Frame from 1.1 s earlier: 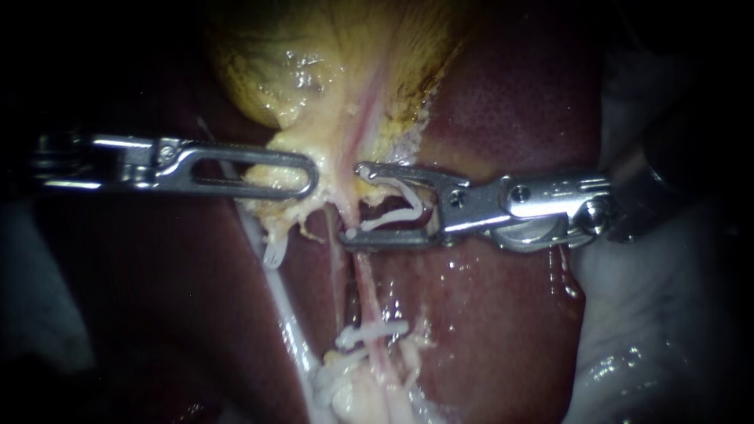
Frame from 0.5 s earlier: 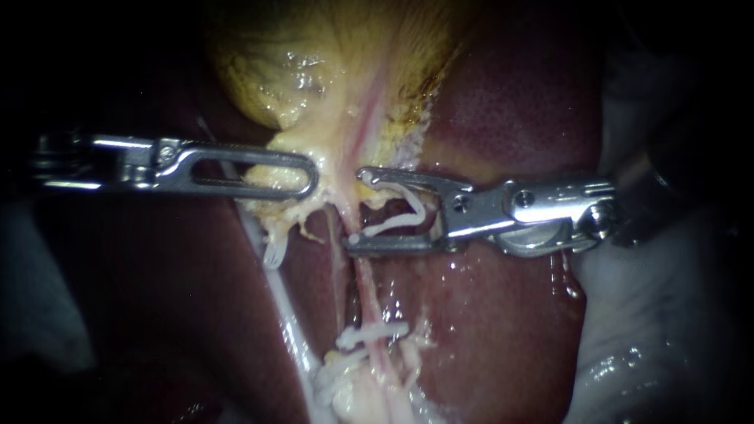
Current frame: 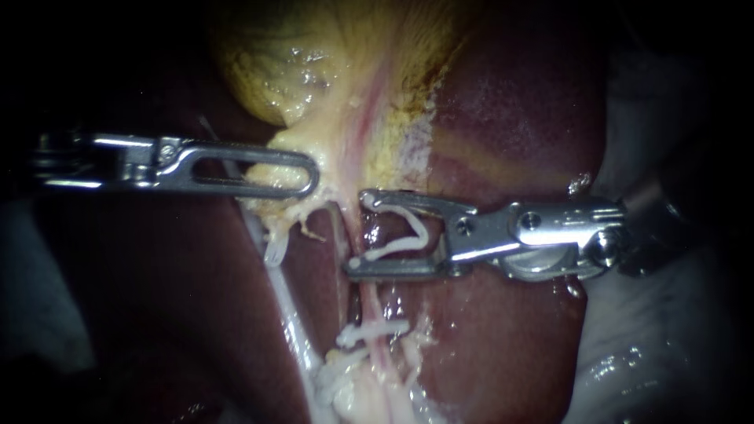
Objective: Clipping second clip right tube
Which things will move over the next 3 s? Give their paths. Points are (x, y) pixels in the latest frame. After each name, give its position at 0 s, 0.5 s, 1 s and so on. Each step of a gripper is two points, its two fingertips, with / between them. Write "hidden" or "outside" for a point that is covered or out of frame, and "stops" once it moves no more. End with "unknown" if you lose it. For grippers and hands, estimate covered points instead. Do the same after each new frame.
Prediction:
white surgical clip: (396, 232) (396, 252) (385, 274) (372, 297) (361, 313) (355, 317) (349, 321)
right gripper: (363, 197)/(349, 270) (363, 218)/(352, 288) (351, 244)/(341, 310) (335, 271)/(327, 333) (323, 292)/(317, 344) (316, 302)/(310, 338) (308, 312)/(304, 332)

